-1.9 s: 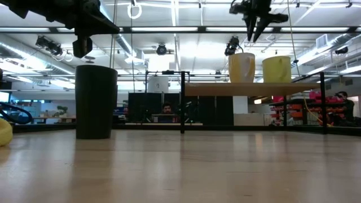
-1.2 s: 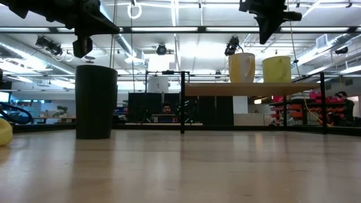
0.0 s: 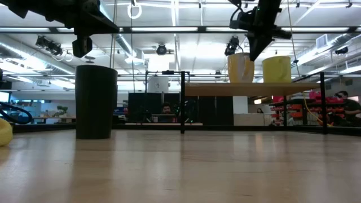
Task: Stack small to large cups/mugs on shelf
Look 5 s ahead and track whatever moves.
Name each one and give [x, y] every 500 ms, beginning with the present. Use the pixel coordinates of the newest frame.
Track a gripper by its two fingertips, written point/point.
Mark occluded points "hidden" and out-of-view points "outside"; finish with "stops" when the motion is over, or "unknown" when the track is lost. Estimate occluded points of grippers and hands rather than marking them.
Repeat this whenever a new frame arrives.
tall black cup: [96, 102] [96, 102] [96, 102] [96, 102] [96, 102] [96, 102] [96, 102] [96, 102] [97, 102] [104, 102] [112, 102]
robot's left gripper: [119, 31]/[119, 30] [119, 31]/[119, 30] [118, 30]/[119, 30] [104, 56]/[104, 56] [88, 68]/[88, 68] [66, 87]/[66, 87] [71, 92]/[71, 91] [74, 92]/[75, 91] [74, 102]/[74, 101] [85, 102]/[85, 102] [92, 93]/[92, 92]
robot's right gripper: [252, 61]/[252, 61] [261, 28]/[262, 29] outside [296, 17]/[297, 17] [303, 67]/[303, 67] [260, 94]/[260, 95] [244, 93]/[244, 93] [244, 94]/[244, 94] [256, 105]/[256, 105] [251, 105]/[251, 105] [238, 107]/[238, 107]

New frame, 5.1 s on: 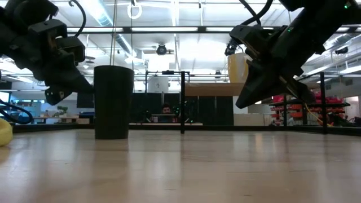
tall black cup: [113, 102] [126, 102] [139, 103] [144, 103] [144, 103] [144, 103] [151, 103] [165, 104] [196, 102] [226, 102] [234, 102]
robot's left gripper: [93, 92]/[93, 91] [106, 97]/[106, 96] [122, 98]/[122, 97] [135, 103]/[135, 101] [115, 123]/[115, 120] [124, 125]/[124, 120] [134, 116]/[130, 114] [147, 108]/[145, 104] [180, 117]/[180, 116] [209, 109]/[211, 106] [190, 118]/[194, 114]
robot's right gripper: [238, 107]/[238, 107] [238, 106]/[238, 107] [238, 106]/[238, 107] [239, 107]/[239, 107] [245, 105]/[247, 106] [244, 104]/[249, 108] [242, 105]/[246, 108] [235, 107]/[240, 110] [238, 108]/[242, 111] [276, 104]/[281, 107] [283, 65]/[287, 69]

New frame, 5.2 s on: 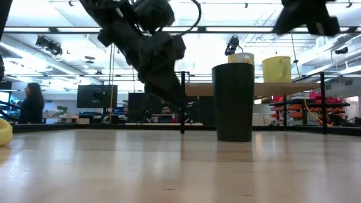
tall black cup: [234, 102] [234, 102] [234, 102] [234, 102] [234, 102] [234, 102] [234, 101] [235, 94] [226, 70] [215, 50] [212, 55]
robot's left gripper: [183, 106]/[186, 100] [167, 107]/[171, 101] [146, 118]/[147, 114] [147, 118]/[147, 114] [148, 117]/[149, 113] [149, 117]/[149, 113] [150, 116]/[150, 112] [150, 116]/[150, 112] [151, 116]/[152, 112] [155, 114]/[157, 109] [156, 114]/[159, 109]
robot's right gripper: [275, 33]/[279, 38] [260, 21]/[263, 25] [242, 43]/[246, 47] [239, 63]/[244, 67] [240, 67]/[246, 71] [240, 74]/[245, 77] [239, 79]/[243, 80] [242, 79]/[242, 79] [234, 50]/[234, 50] [223, 36]/[223, 36] [222, 46]/[222, 46]

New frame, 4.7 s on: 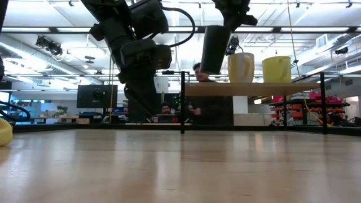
tall black cup: [214, 50] [211, 59] [210, 59] [210, 64] stops
robot's left gripper: [156, 114]/[158, 109] [156, 114]/[159, 109] [156, 114]/[160, 109] [158, 113]/[162, 108] [158, 113]/[162, 108] [158, 113]/[162, 108] [158, 113]/[162, 108] [158, 113]/[162, 108] [160, 112]/[164, 107] [164, 110]/[167, 105] [163, 110]/[168, 105]
robot's right gripper: [224, 38]/[224, 38] [220, 52]/[220, 52] [218, 48]/[218, 48] [218, 52]/[218, 52] [217, 53]/[218, 53] [216, 53]/[218, 54] [212, 52]/[215, 53] [217, 24]/[220, 26] outside outside outside

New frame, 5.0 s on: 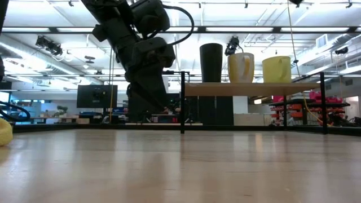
robot's left gripper: [163, 110]/[168, 105] [189, 62]/[192, 50] outside outside outside outside outside outside [88, 4]/outside [88, 4]/outside [90, 10]/outside

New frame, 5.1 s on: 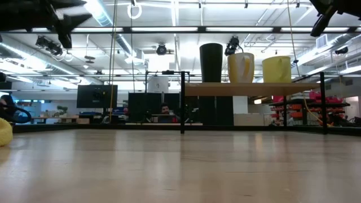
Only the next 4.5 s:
robot's left gripper: [92, 14]/[87, 2] [97, 30]/[93, 19] [98, 62]/[96, 52] [97, 66]/[95, 56] stops
robot's right gripper: outside outside [292, 21]/[289, 27] [292, 29]/[289, 34] stops

